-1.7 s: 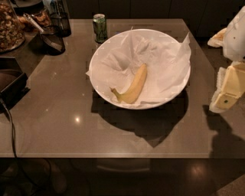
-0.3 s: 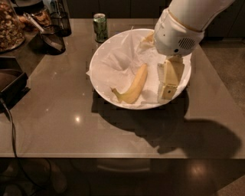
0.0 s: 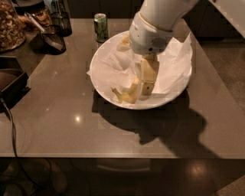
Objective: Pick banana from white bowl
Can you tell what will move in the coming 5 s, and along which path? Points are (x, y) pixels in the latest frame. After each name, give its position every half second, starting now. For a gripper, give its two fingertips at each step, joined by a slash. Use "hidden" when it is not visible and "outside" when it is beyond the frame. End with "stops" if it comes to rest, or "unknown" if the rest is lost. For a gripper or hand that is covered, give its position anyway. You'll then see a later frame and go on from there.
robot gripper: (142, 98)/(118, 49) (131, 89)/(107, 45) (136, 86)/(113, 43) (142, 86)/(121, 42) (140, 89)/(120, 45) (141, 94)/(121, 51) (145, 100)/(127, 57) (149, 105)/(133, 63) (147, 107)/(130, 66) (141, 103)/(124, 65) (133, 91)/(116, 58)

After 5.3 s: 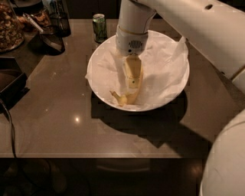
robot gripper: (132, 92)/(118, 58) (130, 94)/(120, 55) (127, 93)/(119, 57) (124, 86)/(120, 67) (123, 79)/(121, 72) (126, 88)/(119, 67) (129, 87)/(117, 67) (127, 85)/(117, 67) (125, 81)/(118, 70) (129, 82)/(116, 65) (128, 79)/(113, 60)

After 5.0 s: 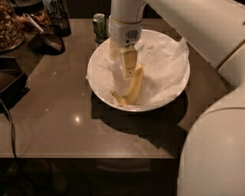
yellow banana: (132, 87) (132, 87) (132, 87) (132, 87) (132, 87) (132, 87) (132, 87) (132, 87) (132, 87) (130, 84) (129, 77)
robot gripper: (128, 79)/(113, 60) (126, 82)/(109, 63) (127, 81)/(108, 60) (129, 83)/(107, 56) (133, 89)/(113, 60) (139, 94)/(120, 65) (140, 95)/(122, 68) (142, 98)/(124, 72) (138, 100)/(124, 80) (134, 98)/(125, 85) (129, 89)/(124, 77)

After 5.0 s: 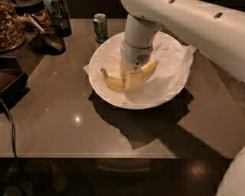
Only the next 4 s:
yellow banana: (129, 77) (126, 69) (121, 57) (121, 49) (124, 48) (138, 52) (170, 58) (163, 52) (150, 53)
white paper liner: (140, 70) (140, 69) (140, 69) (140, 69) (140, 69) (141, 69) (144, 67) (135, 65) (129, 69)
robot gripper: (129, 89)/(124, 77) (123, 81)/(118, 67) (116, 72)/(112, 58) (113, 67)/(109, 53) (116, 67)/(113, 52) (128, 67)/(127, 53) (158, 69)/(158, 54) (151, 63)/(154, 49) (140, 64)/(145, 50)

